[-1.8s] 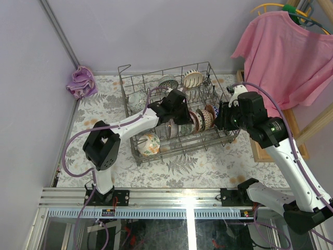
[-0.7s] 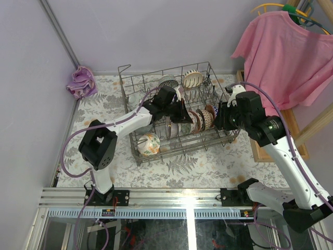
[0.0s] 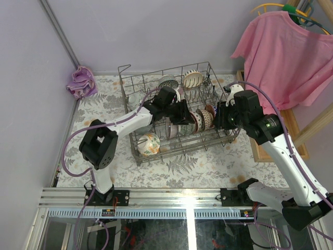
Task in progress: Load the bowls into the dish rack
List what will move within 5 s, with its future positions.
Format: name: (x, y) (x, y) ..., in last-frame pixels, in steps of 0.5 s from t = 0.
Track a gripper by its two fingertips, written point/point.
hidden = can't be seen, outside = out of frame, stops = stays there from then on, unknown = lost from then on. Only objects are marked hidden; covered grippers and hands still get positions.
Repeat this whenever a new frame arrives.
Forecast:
left gripper: (188, 124)/(195, 122) (187, 117)/(195, 114) (193, 115)/(200, 112) (192, 118)/(198, 115) (194, 115)/(201, 112) (194, 117)/(201, 114) (194, 119)/(200, 117) (195, 121)/(201, 119) (196, 122)/(201, 120) stops

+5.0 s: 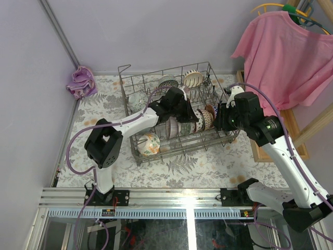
left gripper: (196, 122)/(199, 121) (196, 122)/(200, 120) (194, 119)/(199, 116) (187, 114)/(195, 110) (184, 118)/(191, 114) (191, 120)/(198, 116) (192, 117)/(199, 114) (194, 118)/(200, 115) (195, 121)/(199, 119) stops

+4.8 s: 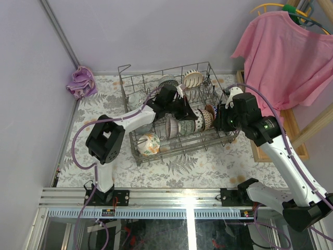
left gripper: (195, 120)/(198, 119) (194, 120)/(198, 118) (190, 115)/(196, 112) (183, 118)/(190, 114) (183, 116)/(190, 113) (187, 118)/(193, 115) (186, 118)/(192, 115) (184, 118)/(190, 115) (188, 118)/(193, 116) (190, 121)/(194, 119) (190, 122)/(194, 120)

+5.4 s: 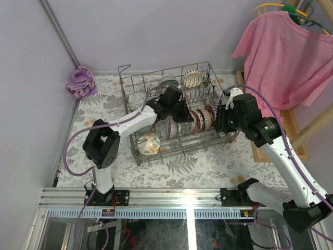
left gripper: (190, 122)/(194, 121) (190, 123)/(194, 122) (190, 123)/(194, 122) (190, 123)/(193, 121) (189, 123)/(192, 122) (188, 124)/(191, 122) (187, 124)/(190, 122) (186, 122)/(189, 121) (184, 120)/(188, 118) (182, 116)/(187, 114) (180, 112)/(187, 109)

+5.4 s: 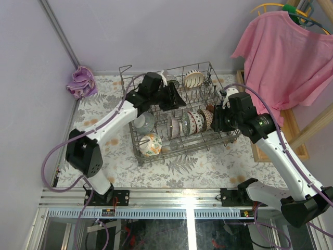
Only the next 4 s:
green patterned bowl: (185, 124) (185, 124) (185, 124) (185, 124) (185, 124) (186, 123) (185, 119) (185, 114) (185, 113)
red-rimmed white patterned bowl: (191, 123) (191, 123) (191, 123) (191, 123) (191, 123) (191, 122) (191, 118) (190, 113) (190, 112)
wire dish rack: (178, 113) (178, 113) (178, 113) (178, 113) (179, 112) (179, 111) (181, 107) (182, 101) (182, 99)
left gripper: (178, 108)/(186, 105) (153, 112)/(166, 105) (135, 122)/(151, 113) (132, 136)/(149, 127) (136, 141)/(151, 133) (141, 139)/(151, 133) (140, 130)/(147, 126) (137, 118)/(146, 112) (132, 116)/(145, 108)
right gripper: (211, 126)/(220, 128) (208, 126)/(221, 127) (207, 124)/(223, 125) (207, 121)/(224, 122) (206, 121)/(223, 122) (205, 122)/(221, 122) (205, 122)/(221, 123) (206, 123)/(223, 125) (209, 124)/(225, 126)

